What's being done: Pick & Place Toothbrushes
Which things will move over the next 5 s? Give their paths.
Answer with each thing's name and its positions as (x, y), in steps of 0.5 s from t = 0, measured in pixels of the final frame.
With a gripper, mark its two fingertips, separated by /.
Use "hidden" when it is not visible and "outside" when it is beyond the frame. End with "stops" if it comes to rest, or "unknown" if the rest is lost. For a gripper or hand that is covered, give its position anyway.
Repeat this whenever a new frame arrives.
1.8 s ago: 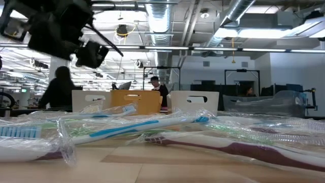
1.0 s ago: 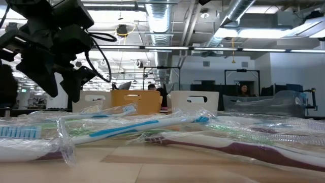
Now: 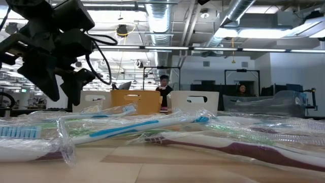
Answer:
orange wrapped toothbrush: hidden hidden hidden hidden hidden (97, 44) (102, 34) (106, 49) (105, 68) (96, 86) (94, 90)
robot's left gripper: (75, 104)/(57, 100) (64, 122)/(43, 120) (65, 123)/(47, 121) (56, 123)/(55, 123) (66, 100)/(65, 100) (105, 36)/(105, 36) (110, 26)/(110, 26) (108, 52)/(107, 52) (105, 70)/(105, 70) (96, 87)/(96, 87) (96, 92)/(95, 93)
robot's right gripper: outside/(200, 4) outside/(199, 4) (195, 5)/(196, 9) (194, 6)/(196, 9) (194, 5)/(195, 9) (194, 5)/(195, 9) (193, 8)/(195, 12) stops

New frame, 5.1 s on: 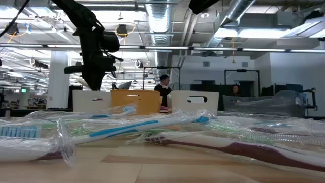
orange wrapped toothbrush: (93, 91) (94, 96) (95, 100) stops
robot's left gripper: (96, 92)/(95, 93) (98, 92)/(93, 93) (105, 74)/(99, 76) (109, 65)/(104, 66) (110, 64)/(105, 65) (107, 61)/(106, 60) (91, 65)/(88, 62) (101, 52)/(96, 48) (93, 64)/(86, 60) (93, 52)/(84, 47) (88, 43)/(76, 37)
robot's right gripper: (191, 10)/(194, 14) (191, 10)/(194, 14) (192, 11)/(195, 14) outside/(178, 4) outside outside/(150, 9) (211, 45)/(215, 46) (278, 13)/(267, 18) outside/(276, 4) (265, 25)/(261, 35) (255, 49)/(248, 56)

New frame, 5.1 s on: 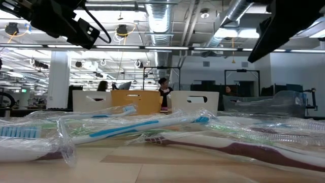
blue and white wrapped toothbrush: (269, 123) (269, 123) (269, 123) (269, 123) (269, 123) (269, 123) (269, 123) (269, 123) (269, 123) (269, 119) (268, 108)
robot's left gripper: (87, 43)/(75, 37) (93, 56)/(81, 51) (95, 57)/(83, 53) (97, 54)/(86, 50) (99, 53)/(87, 49) stops
robot's right gripper: (256, 57)/(250, 63) (276, 108)/(265, 105) (297, 102)/(280, 102) (290, 106)/(275, 103) (279, 103)/(269, 101) (278, 100)/(268, 100) (281, 109)/(271, 109) (279, 140)/(270, 133) (280, 145)/(271, 136) (271, 140)/(270, 139) (261, 111)/(261, 111)

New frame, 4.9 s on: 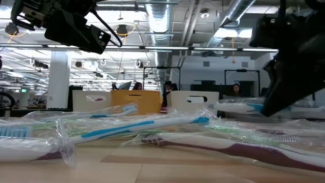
blue and white wrapped toothbrush: (269, 109) (252, 90) (222, 71) (202, 77) (188, 84) (198, 97) stops
robot's left gripper: (100, 51)/(89, 47) (100, 51)/(89, 47) (101, 50)/(90, 46) (101, 49)/(90, 46) (96, 62)/(84, 59) (99, 60)/(87, 57) (100, 59)/(88, 57) stops
robot's right gripper: (263, 114)/(262, 114) (248, 98)/(247, 98) (208, 58)/(209, 58) (190, 60)/(191, 60) (186, 85)/(187, 85) (193, 101)/(194, 101) (190, 100)/(197, 100) (189, 91)/(198, 92) (193, 52)/(197, 57) (234, 58)/(224, 62) (269, 111)/(252, 106)

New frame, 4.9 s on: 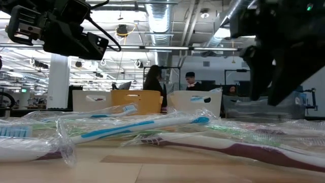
orange wrapped toothbrush: (265, 126) (265, 126) (265, 125) (260, 113) (233, 62) (205, 44) (177, 26) (161, 23) (158, 28) (157, 30) (156, 31)
robot's left gripper: (100, 58)/(88, 55) (101, 57)/(89, 55) (102, 55)/(91, 53) (105, 50)/(94, 47) (111, 39)/(100, 36) (132, 26)/(119, 19) (148, 9)/outside (148, 11)/outside (152, 2)/outside (152, 4)/(151, 2) (152, 6)/(152, 5)
robot's right gripper: (269, 106)/(253, 101) (271, 140)/(254, 129) (267, 142)/(264, 140) (275, 122)/(274, 121) (236, 53)/(236, 53) (191, 13)/(191, 13) (171, 24)/(171, 24) (164, 31)/(165, 31) (160, 37)/(161, 37) (159, 36)/(160, 36) (158, 35)/(161, 36)

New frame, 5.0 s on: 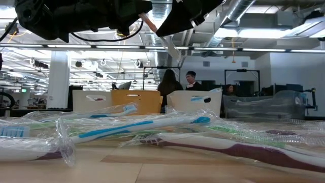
orange wrapped toothbrush: (156, 31) (150, 26) (132, 21) (109, 48) (104, 60) (99, 73) (95, 83) (95, 83) (91, 87) (90, 90) (91, 93)
robot's left gripper: (152, 6)/(152, 5) (143, 0)/outside outside (118, 42)/(117, 42) (112, 72)/(112, 72) (108, 75)/(108, 75) (102, 84)/(101, 85) (103, 85)/(102, 86) (95, 87)/(94, 88) (96, 87)/(92, 89) (95, 86)/(90, 89)
robot's right gripper: (158, 35)/(161, 36) (193, 40)/(202, 36) (218, 27)/(226, 26) (216, 29)/(225, 27) stops

